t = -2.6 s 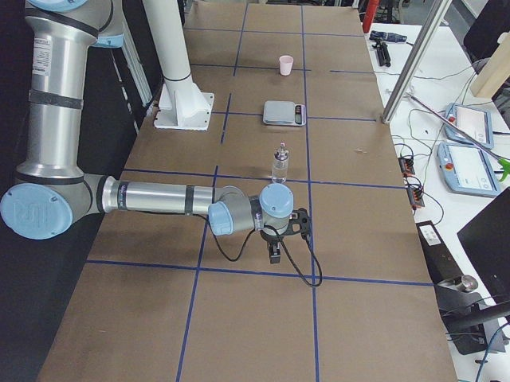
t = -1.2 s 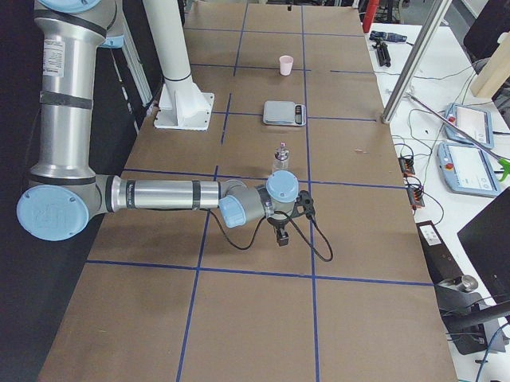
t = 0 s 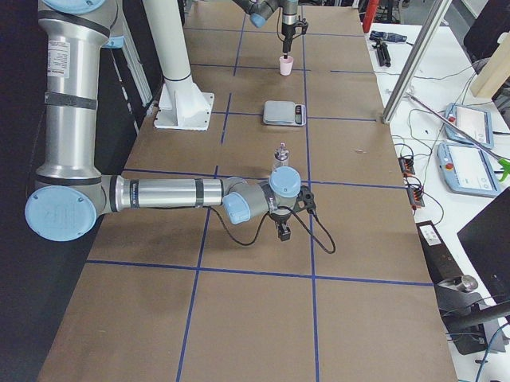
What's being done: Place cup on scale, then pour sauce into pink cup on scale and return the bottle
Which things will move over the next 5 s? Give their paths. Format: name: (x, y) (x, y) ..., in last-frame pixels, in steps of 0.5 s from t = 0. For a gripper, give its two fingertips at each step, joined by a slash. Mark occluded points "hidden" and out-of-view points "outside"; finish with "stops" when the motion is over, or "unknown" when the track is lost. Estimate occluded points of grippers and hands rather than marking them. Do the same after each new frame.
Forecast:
pink cup: (286, 65) (286, 65) (287, 65) (288, 64) (289, 63) (291, 76) (289, 90) (284, 99) (283, 100) stops
robot's left gripper: (287, 52)/(284, 59) (288, 52)/(285, 60) (287, 57)/(286, 61) (286, 59)/(286, 60) (288, 55)/(288, 55) (289, 68)/(289, 68) (289, 86)/(289, 86) (283, 92)/(283, 93) stops

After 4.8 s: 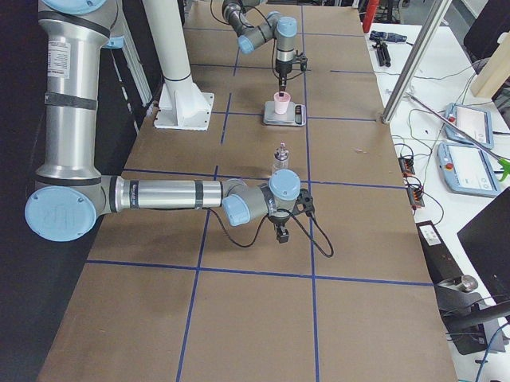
robot's left gripper: (281, 94)/(281, 96) (281, 84)/(281, 88) (281, 60)/(281, 64) (285, 52)/(285, 55) (286, 51)/(286, 54) (287, 49)/(288, 53) (288, 48)/(289, 52) stops
robot's right gripper: (272, 214)/(279, 237) (273, 212)/(280, 235) (278, 186)/(283, 209) (271, 166)/(275, 187) (263, 153)/(269, 172) (258, 159)/(263, 177) (261, 158)/(264, 175) (264, 154)/(267, 170) (271, 152)/(273, 168) (276, 156)/(277, 171) (278, 158)/(279, 174)

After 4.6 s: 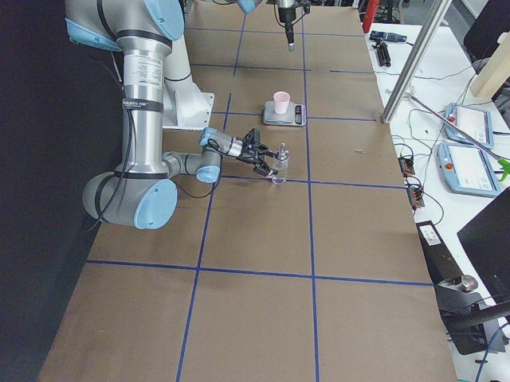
clear glass sauce bottle: (280, 165) (280, 165) (280, 165) (280, 165) (281, 161) (284, 153) (287, 144) (290, 123) (289, 108) (283, 106) (278, 105)
robot's left gripper: (290, 47)/(290, 51) (290, 46)/(291, 50) (290, 46)/(291, 49) (290, 45)/(291, 49) (290, 45)/(291, 49) (290, 45)/(291, 49) (290, 41)/(291, 45) (294, 27)/(293, 32) (295, 24)/(293, 29) stops
robot's right gripper: (277, 157)/(278, 173) (278, 159)/(279, 174) (279, 160)/(280, 175) (283, 161)/(284, 176) (285, 165)/(285, 179) (286, 166)/(286, 176) (292, 147)/(293, 158) (298, 121)/(298, 128) (293, 118)/(294, 122) (286, 117)/(287, 118) (280, 117)/(281, 114)

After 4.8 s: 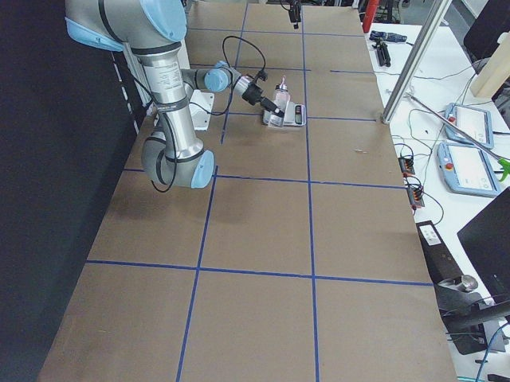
robot's right gripper: (282, 117)/(284, 116) (279, 118)/(281, 114) (279, 120)/(282, 114) (281, 119)/(284, 111) (283, 121)/(286, 113) (282, 123)/(286, 114) (282, 122)/(285, 112) (282, 118)/(285, 107) stops

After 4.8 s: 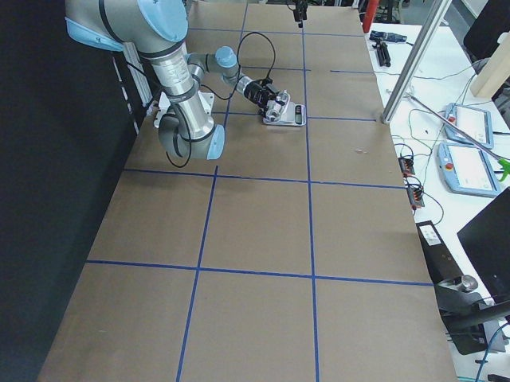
clear glass sauce bottle: (277, 107) (277, 105) (277, 104) (277, 102) (278, 101) (278, 102) (279, 109) (280, 121) (280, 133) (280, 144) (279, 155)
robot's right gripper: (280, 118)/(284, 106) (280, 114)/(284, 102) (280, 114)/(282, 103) (280, 114)/(282, 105) (281, 115)/(282, 107) (281, 114)/(282, 110) (284, 118)/(284, 119) (285, 128)/(284, 134) (287, 140)/(286, 149) (284, 153)/(283, 163) (284, 160)/(282, 170)

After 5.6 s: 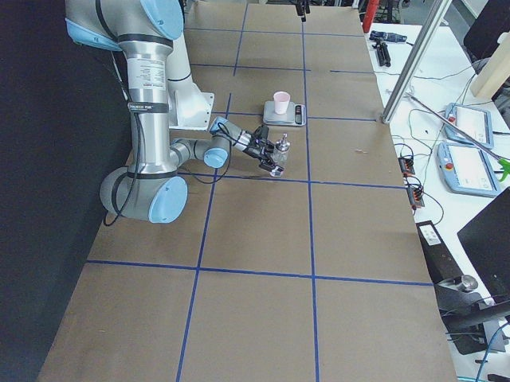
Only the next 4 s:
robot's right gripper: (285, 160)/(283, 170) (285, 158)/(283, 171) (286, 154)/(283, 169) (282, 151)/(280, 166) (278, 153)/(276, 168) (269, 153)/(267, 168) (260, 161)/(259, 177) (254, 175)/(254, 191) (267, 187)/(268, 204)

